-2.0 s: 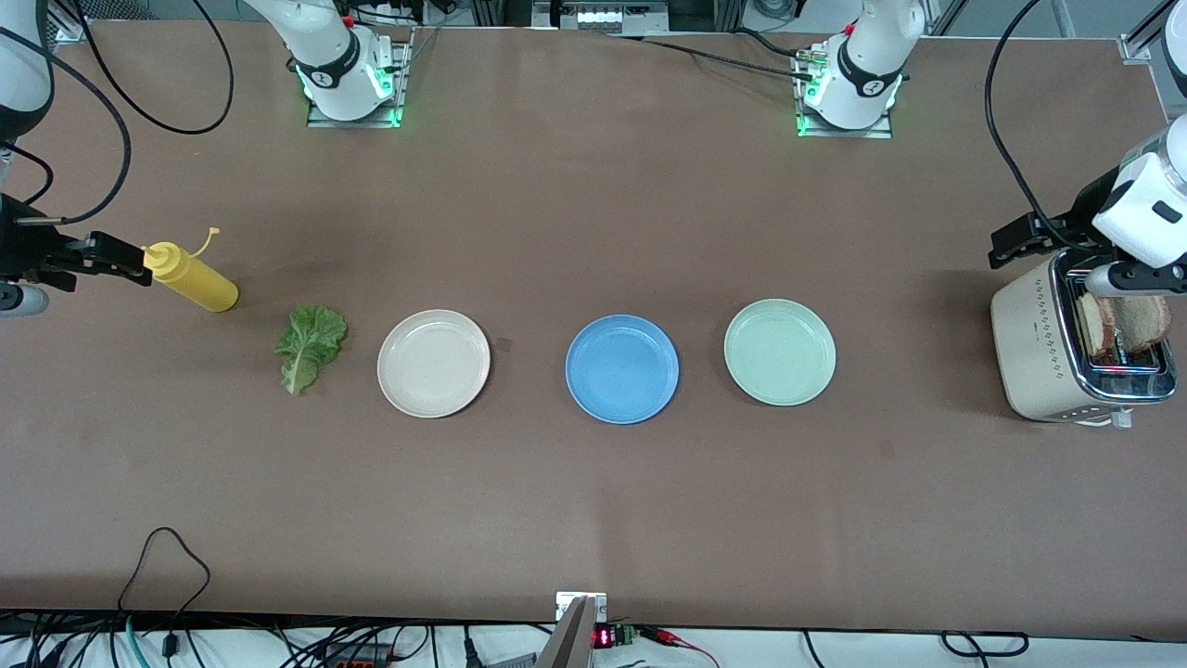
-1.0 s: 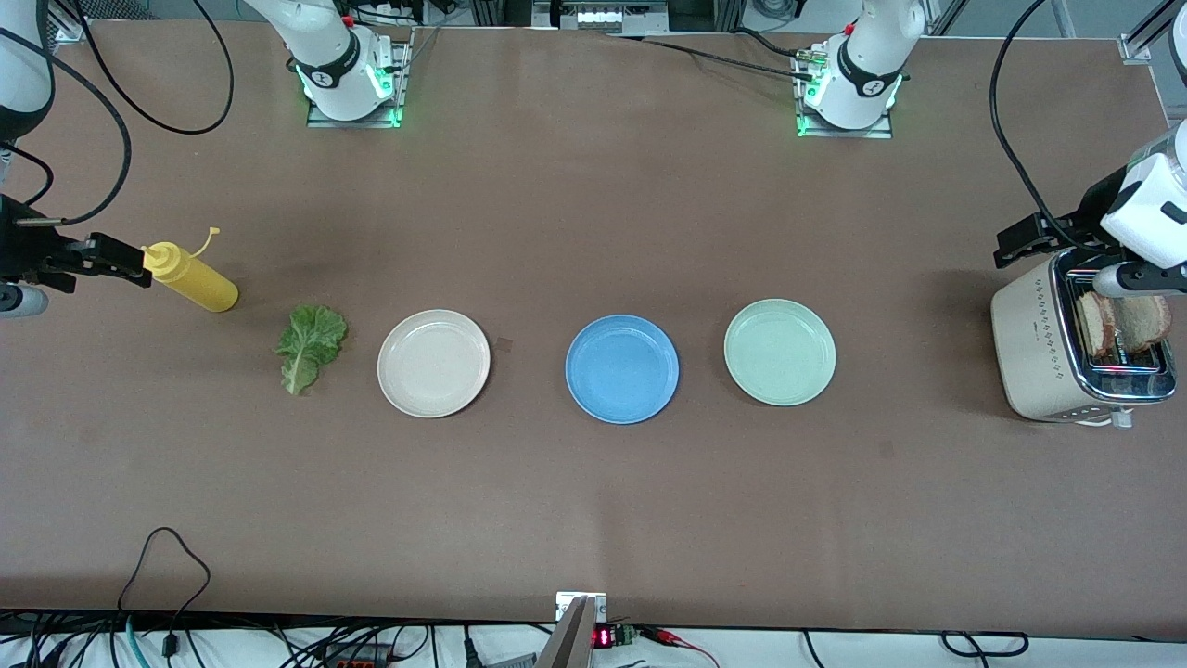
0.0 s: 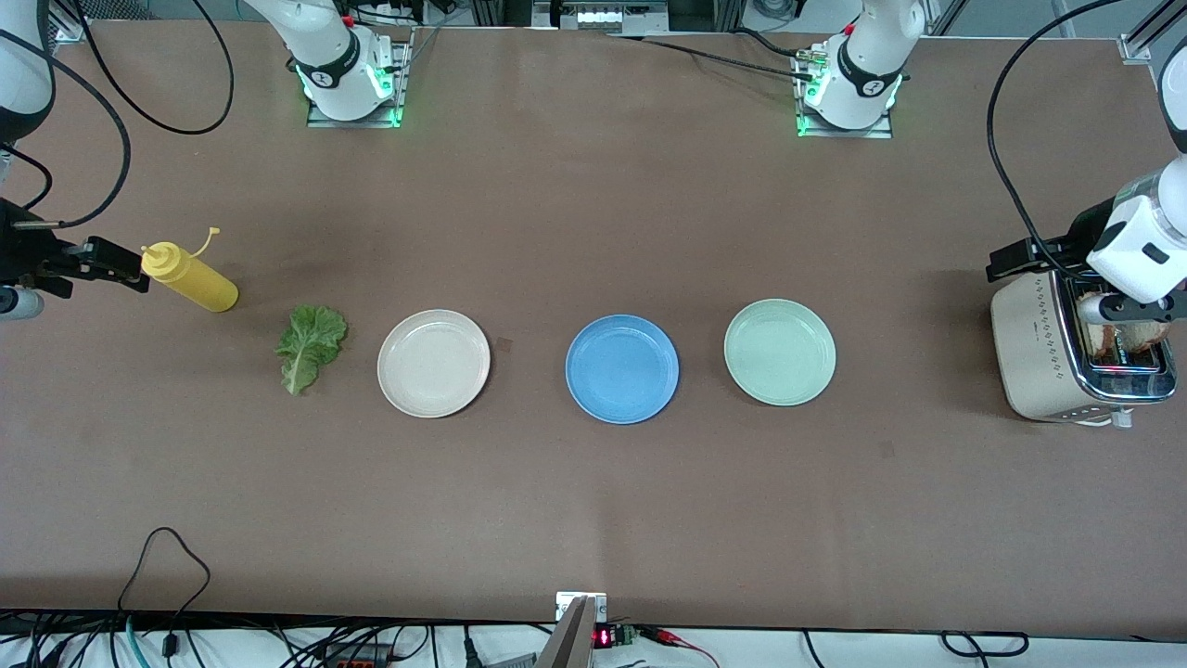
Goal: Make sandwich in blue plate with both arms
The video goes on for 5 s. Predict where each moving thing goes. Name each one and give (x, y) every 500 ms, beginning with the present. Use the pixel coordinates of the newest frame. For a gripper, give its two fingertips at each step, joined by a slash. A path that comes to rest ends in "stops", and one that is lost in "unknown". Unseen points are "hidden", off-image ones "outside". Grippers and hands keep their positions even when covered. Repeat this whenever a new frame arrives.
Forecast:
bread slice: (1092, 327) (1092, 327) (1092, 327) (1092, 327) (1092, 327) (1092, 327) (1092, 327) (1092, 327) (1100, 315) (1120, 291) (1038, 289)
robot's left gripper: (990, 276)/(1057, 272) (1022, 307)/(1085, 299) (1057, 318)/(1119, 314) (1091, 327)/(1155, 328) (1085, 323)/(1143, 325) (1079, 320)/(1127, 321) (1074, 312)/(1101, 312) (1078, 308)/(1092, 308) (1096, 293)/(1101, 293) (1138, 263)/(1143, 263) (1059, 264)/(1065, 265)
robot's right gripper: (71, 291)/(142, 286) (69, 294)/(140, 289) (66, 295)/(138, 290) (59, 309)/(132, 304) (74, 304)/(145, 299) (88, 303)/(156, 298) (96, 306)/(163, 301) (107, 309)/(172, 304) (111, 306)/(175, 301) stops

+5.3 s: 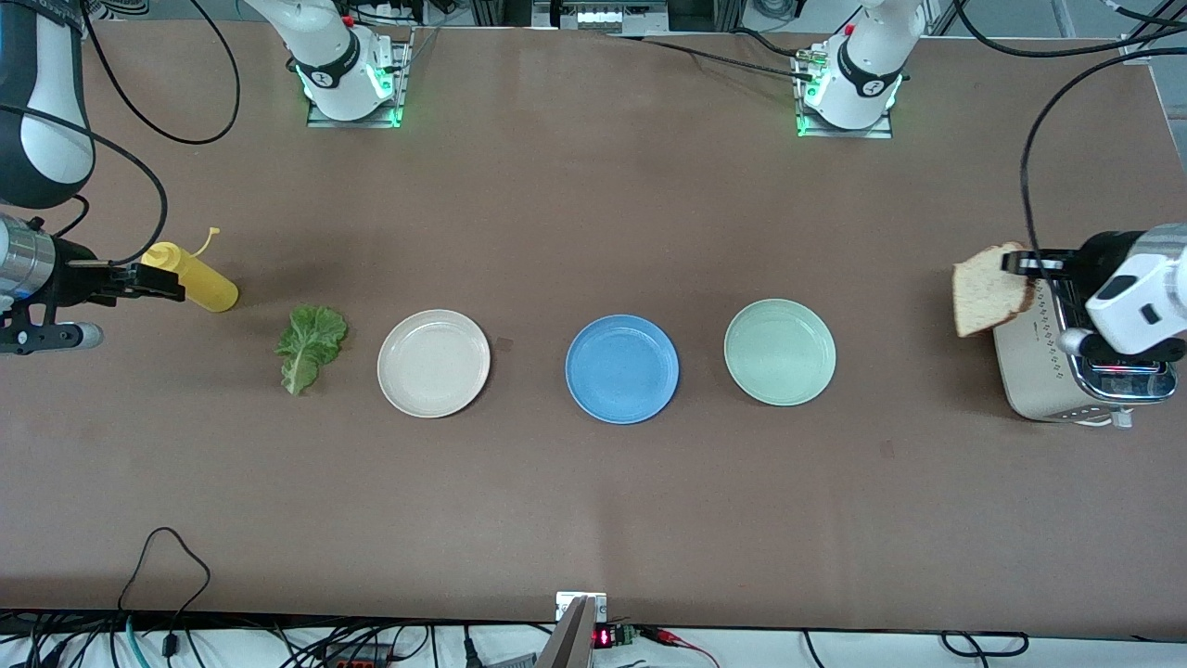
bread slice: (990, 289) (860, 315) (744, 337) (643, 355) (601, 358) (602, 359) (608, 363) (618, 367) stops
green lettuce leaf: (310, 345) (310, 345) (310, 345) (310, 345) (310, 345) (310, 345) (310, 345) (310, 344) (312, 341) (321, 339) (345, 333)
robot's left gripper: (1001, 262)/(1006, 262) (868, 288)/(873, 289) (736, 302)/(742, 303) (630, 327)/(635, 328) (604, 331)/(608, 332) (603, 331)/(607, 332) (606, 337)/(619, 338) (630, 358)/(672, 358) (705, 369)/(753, 371) (850, 374)/(913, 373) (957, 363)/(1027, 357)
robot's right gripper: (115, 299)/(179, 295) (111, 298)/(174, 295) (113, 298)/(176, 295) (163, 321)/(221, 317) (228, 354)/(283, 350) (253, 363)/(304, 360) (265, 365)/(314, 362) (273, 372)/(318, 370) (292, 373)/(304, 372) (294, 377)/(296, 377) (292, 368)/(294, 368)

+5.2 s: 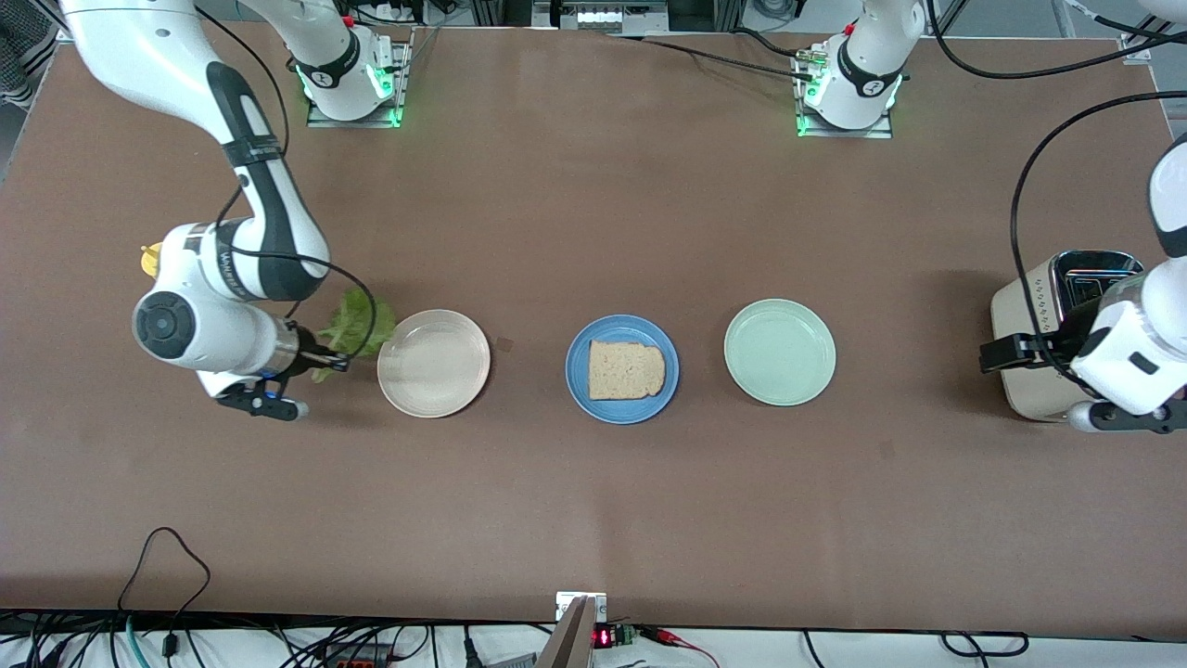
green lettuce leaf: (354, 330) (470, 325) (547, 342) (613, 357) (625, 360) (621, 369) stops
robot's left gripper: (981, 364)/(1053, 362) (995, 330)/(1066, 324) (989, 319)/(1060, 312) stops
robot's right gripper: (331, 361)/(333, 362) (441, 351)/(443, 352) (525, 364)/(527, 365) (579, 368)/(580, 370) (588, 362)/(593, 374) (582, 361)/(594, 389) (549, 354)/(571, 397) (435, 344)/(465, 387) (305, 318)/(351, 343) (179, 282)/(231, 284) (89, 272)/(139, 248)

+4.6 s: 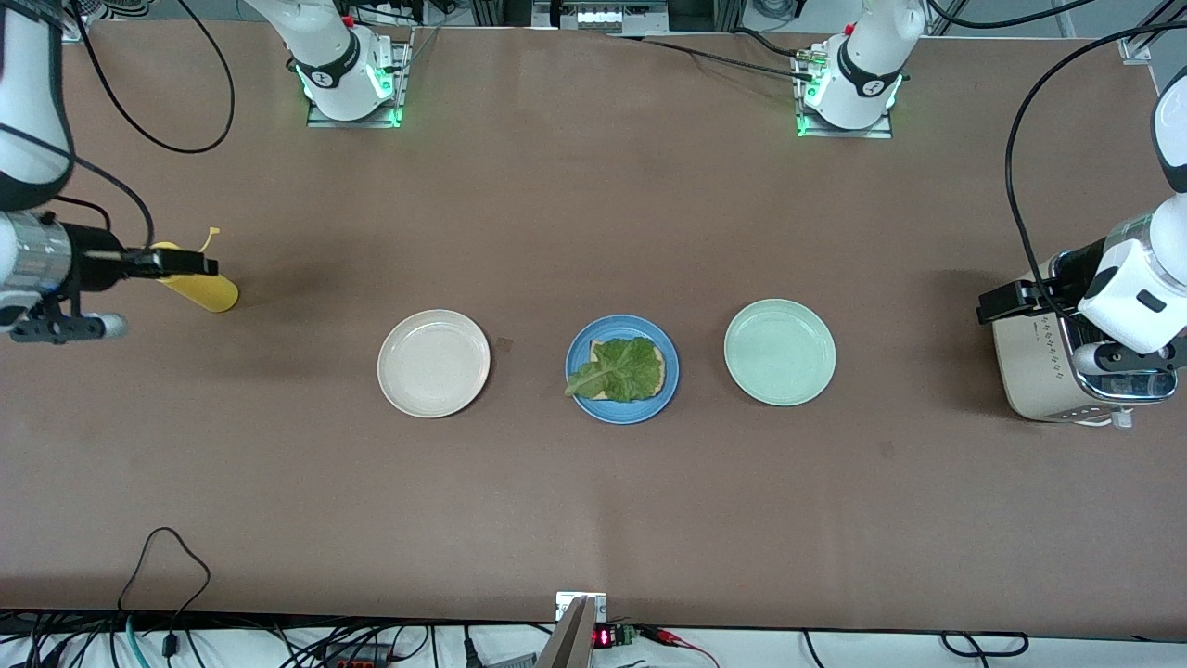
yellow squeeze bottle: (193, 278) (193, 278) (193, 278) (193, 278) (193, 278) (193, 278) (195, 282) (198, 286) (206, 293) (228, 308) (294, 311)
robot's right gripper: (160, 271)/(213, 268) (78, 278)/(126, 248) (80, 291)/(108, 240) (109, 292)/(122, 240) (147, 295)/(158, 247) (173, 299)/(183, 253) (200, 308)/(207, 262) (214, 311)/(219, 269) (226, 315)/(228, 283) (240, 342)/(242, 310) (295, 343)/(300, 309)

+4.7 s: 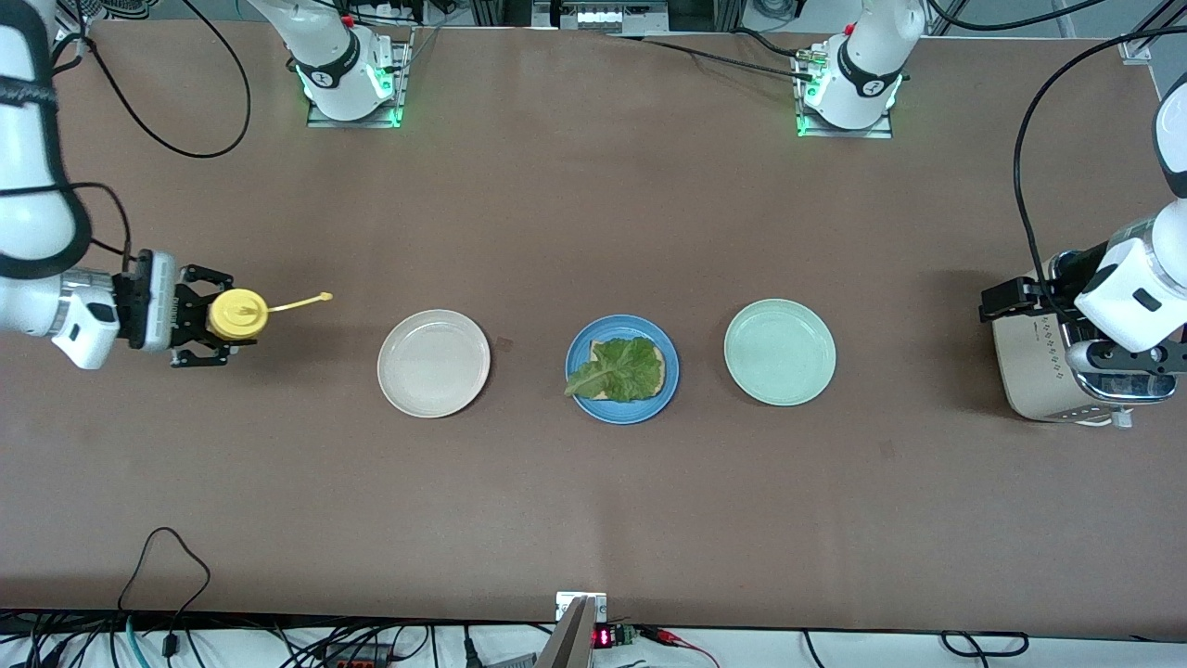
yellow squeeze bottle: (236, 314) (327, 310) (418, 307) (492, 308) (489, 324) (422, 329) (347, 332) (237, 315) (194, 295) (205, 297) (222, 300)
robot's left gripper: (983, 315)/(1055, 317) (983, 315)/(1054, 317) (983, 315)/(1055, 317) (985, 315)/(1056, 317) (985, 315)/(1056, 317) (986, 315)/(1057, 317) (1005, 320)/(1076, 320) (1091, 346)/(1156, 351) (1149, 339)/outside (1146, 308)/outside (1123, 298)/(1178, 309)
robot's right gripper: (256, 342)/(258, 309) (325, 343)/(330, 309) (411, 325)/(419, 293) (483, 329)/(492, 301) (486, 340)/(495, 313) (440, 359)/(451, 329) (319, 350)/(330, 316) (243, 335)/(248, 301) (218, 318)/(220, 286) (229, 318)/(230, 289) (250, 319)/(252, 293)

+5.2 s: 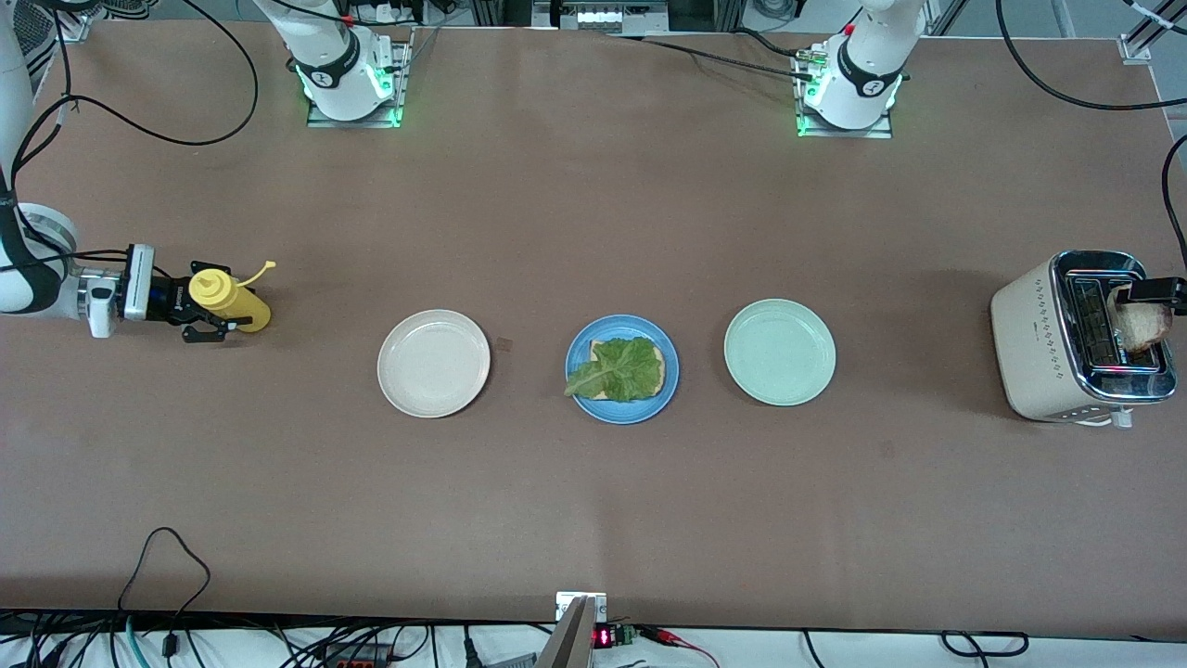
bread slice: (1135, 319) (1135, 319) (1139, 314) (1149, 301) (1123, 294) (951, 307) (799, 321) (715, 330) (641, 332) (614, 346) (612, 349)
robot's left gripper: (1121, 298)/(1176, 309) (1128, 307)/(1170, 315) (1137, 312)/(1147, 314) (1173, 308)/(1181, 310) (1171, 269)/(1180, 272) (967, 291)/(972, 293) (811, 312)/(816, 314) (732, 322)/(736, 323) (651, 322)/(655, 323) (622, 336)/(626, 337) (623, 339)/(628, 340)
robot's right gripper: (255, 319)/(257, 293) (252, 326)/(255, 287) (242, 329)/(247, 284) (219, 320)/(226, 275) (161, 321)/(171, 275) (107, 307)/(118, 251) (122, 287)/(139, 220) (136, 216)/(196, 167) (126, 218)/(198, 195) (88, 246)/(163, 230) (61, 216)/(138, 203)

